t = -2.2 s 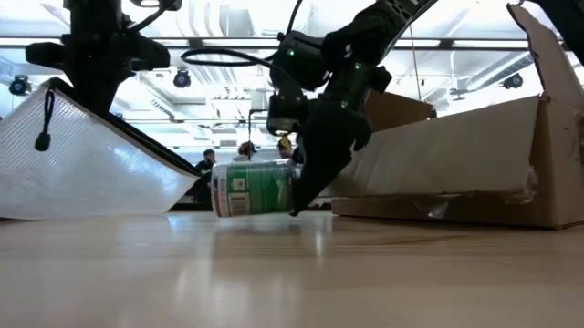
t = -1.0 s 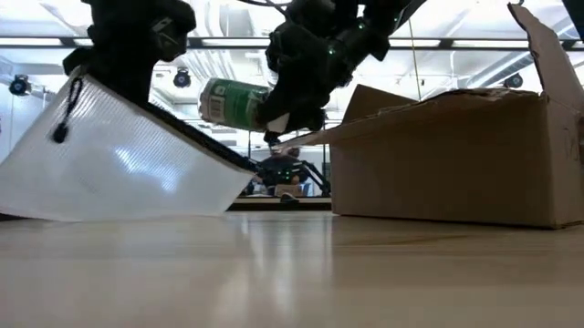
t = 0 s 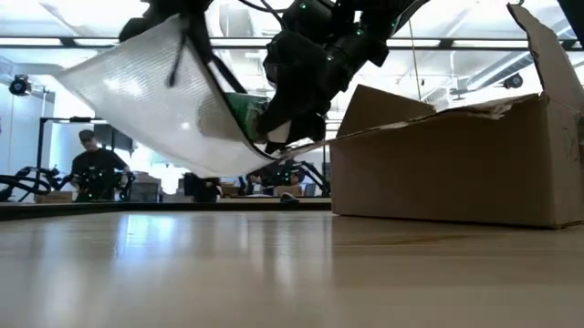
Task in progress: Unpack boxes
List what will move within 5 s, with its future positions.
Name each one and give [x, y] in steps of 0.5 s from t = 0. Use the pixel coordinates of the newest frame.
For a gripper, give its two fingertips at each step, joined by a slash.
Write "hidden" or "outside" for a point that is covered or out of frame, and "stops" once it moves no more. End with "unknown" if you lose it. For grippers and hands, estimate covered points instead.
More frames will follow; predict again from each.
translucent mesh zipper pouch: [165, 100] [157, 49] [166, 50] [175, 50] [215, 49] [229, 63] [244, 96] [204, 131] [201, 139] [206, 139] [209, 139]
green-labelled bottle with white cap: [243, 118] [229, 76] [227, 66] [224, 56] [229, 47] [228, 82] [243, 125] [206, 171] [206, 187] [211, 188] [212, 188]
robot's left gripper: [210, 60]/[210, 60] [218, 49]/[218, 49] [208, 59]/[208, 59] [230, 40]/[230, 40] [261, 7]/[261, 7] [261, 8]/[261, 8] [258, 11]/[258, 11] [217, 42]/[217, 42] stops
robot's right gripper: [259, 132]/[265, 146] [234, 85]/[241, 102] [232, 73]/[239, 94] [224, 57]/[232, 80] [221, 59]/[229, 82] [217, 38]/[226, 77] [244, 10]/[247, 47] [288, 70]/[293, 92] [350, 68]/[350, 89] [379, 48]/[382, 70] [441, 80]/[445, 101]

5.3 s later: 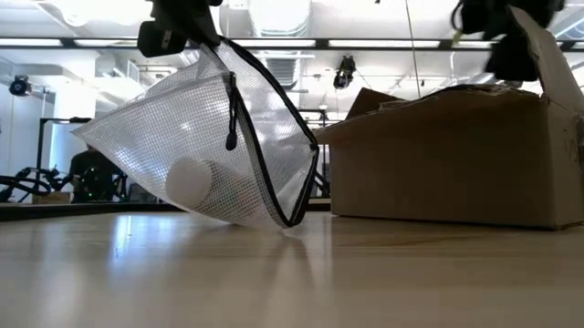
open cardboard box: [470, 153] [463, 155] [452, 155] [436, 152] [430, 151] stops
toothpaste tube: hidden hidden hidden hidden hidden hidden hidden hidden hidden [380, 62] [414, 15]
robot's right gripper: [487, 42]/[488, 67] [569, 69]/[566, 91] [521, 128]/[523, 138] [451, 76]/[453, 91] [419, 53]/[420, 68] [394, 93]/[401, 105] [405, 151]/[413, 159] [417, 210]/[425, 212] [413, 201]/[414, 202] [382, 115]/[382, 115] outside

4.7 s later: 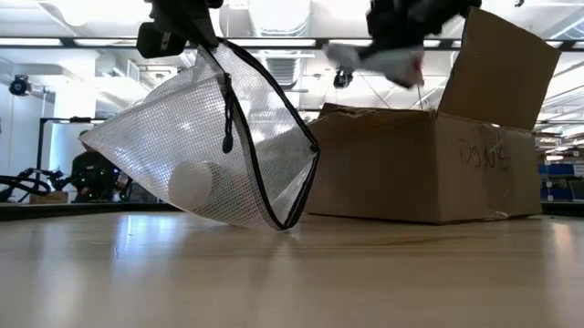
translucent mesh zipper pouch: [214, 138] [212, 140] [212, 140] [196, 123] [179, 108] [185, 107] [197, 102] [208, 96] [216, 92] [222, 92] [229, 93]
green-labelled bottle with white cap: [215, 189] [216, 193] [216, 193] [204, 175] [197, 155] [199, 156] [204, 147] [210, 138] [214, 130] [222, 127] [226, 130]
toothpaste tube: [380, 62] [416, 1] [370, 5] [312, 62] [266, 40] [259, 56] [245, 56] [232, 56] [221, 58] [220, 74] [224, 97]
robot's left gripper: [215, 49]/[215, 49] [208, 55]/[208, 55] [208, 55]/[208, 55] [212, 26]/[212, 26] [228, 13]/[228, 13] [225, 7]/[225, 7] outside outside stops
robot's right gripper: [357, 59]/[357, 59] outside outside [283, 82]/[283, 82] [235, 44]/[235, 44] [237, 73]/[237, 73] [230, 80]/[230, 80] [223, 61]/[223, 61] [221, 63]/[221, 64] [218, 60]/[218, 60] [229, 85]/[229, 85]

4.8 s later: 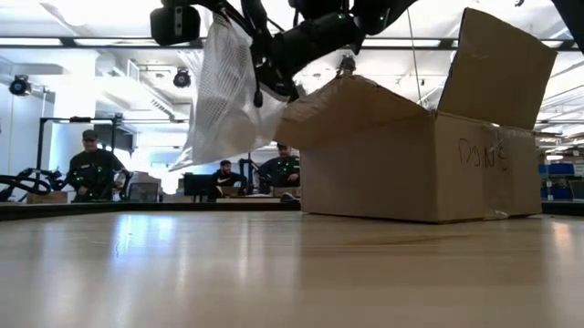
translucent mesh zipper pouch: [228, 93] [230, 93] [268, 150] [283, 173] [283, 174] [283, 174] [283, 175] [271, 180] [256, 186] [249, 189] [257, 187]
green-labelled bottle with white cap: [228, 128] [223, 133] [236, 207] [247, 237] [251, 237] [251, 238] [251, 239] [221, 237] [182, 234] [166, 225] [181, 208]
toothpaste tube: [224, 96] [224, 98] [260, 116] [279, 118] [283, 114] [283, 115] [283, 116] [269, 133] [252, 155] [246, 167] [256, 163]
robot's left gripper: outside outside outside outside outside [150, 39]/outside [137, 89]/[104, 8] [144, 104]/[123, 56] [172, 131]/[172, 131] [197, 153]/[197, 153] [192, 121]/[190, 101]
robot's right gripper: [228, 83]/[228, 83] [224, 72]/[227, 80] [220, 44]/[230, 76] [240, 2]/[242, 37] outside/[299, 14] outside/[305, 15] outside/[306, 17] outside/[308, 22] outside/[308, 23] outside/[309, 26] [306, 1]/[309, 28]

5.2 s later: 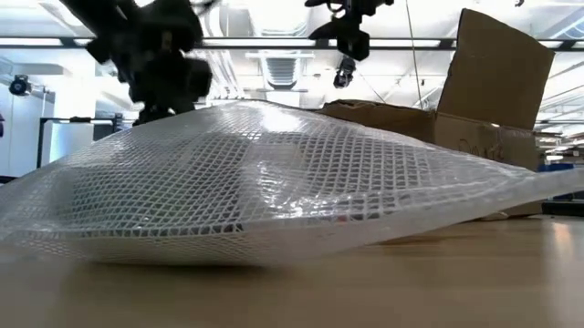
translucent mesh zipper pouch: [260, 187] [260, 187] [260, 187] [260, 187] [261, 186] [261, 183] [251, 157] [222, 138] [192, 132] stops
green-labelled bottle with white cap: [187, 200] [187, 200] [187, 200] [187, 200] [185, 201] [188, 200] [216, 190] [214, 183] [182, 182] [174, 182] [174, 184]
toothpaste tube: [260, 161] [260, 161] [260, 161] [260, 161] [258, 162] [256, 165] [257, 158] [239, 151] [209, 147] [205, 147] [207, 152]
robot's left gripper: [190, 145]/[194, 123] [210, 165]/[220, 139] [198, 190]/[214, 167] [194, 185]/[209, 163] [178, 197]/[195, 172] [183, 186]/[183, 186] [229, 94]/[229, 94] [208, 40]/[208, 40] [172, 20]/[172, 20] [174, 18]/[174, 18] [181, 28]/[181, 28]
robot's right gripper: [306, 8]/[310, 35] [308, 15]/[312, 41] [314, 25]/[317, 51] [315, 27]/[318, 53] [315, 27]/[318, 53] [315, 27]/[318, 53] [312, 25]/[315, 50] [300, 12]/[302, 38] [294, 21]/[298, 44] [327, 113]/[338, 121] [351, 127]/[359, 135]

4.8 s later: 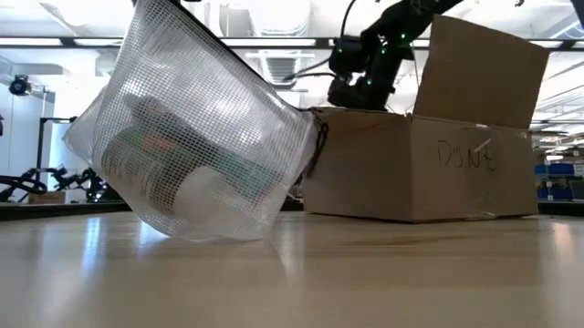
translucent mesh zipper pouch: [190, 130] [203, 131] [204, 131] [206, 131] [206, 130] [206, 130] [206, 130] [204, 129] stops
open cardboard box: [424, 153] [424, 153] [426, 153] [441, 152] [452, 157] [451, 149] stops
toothpaste tube: [203, 149] [213, 157] stops
robot's left gripper: [175, 19]/[175, 19] [189, 35]/[189, 35] [191, 36]/[191, 36] [192, 37]/[192, 37] [191, 36]/[191, 36] [191, 35]/[191, 35] [190, 34]/[190, 34] [188, 31]/[188, 31] stops
robot's right gripper: [345, 153]/[355, 156] [387, 84]/[391, 96] [464, 112]/[463, 126] [492, 129]/[489, 140] [464, 123]/[464, 133] [429, 114]/[436, 119] [444, 157]/[462, 162] [470, 192]/[494, 189] [467, 206]/[496, 200] [468, 211]/[485, 212] [453, 196]/[461, 197]

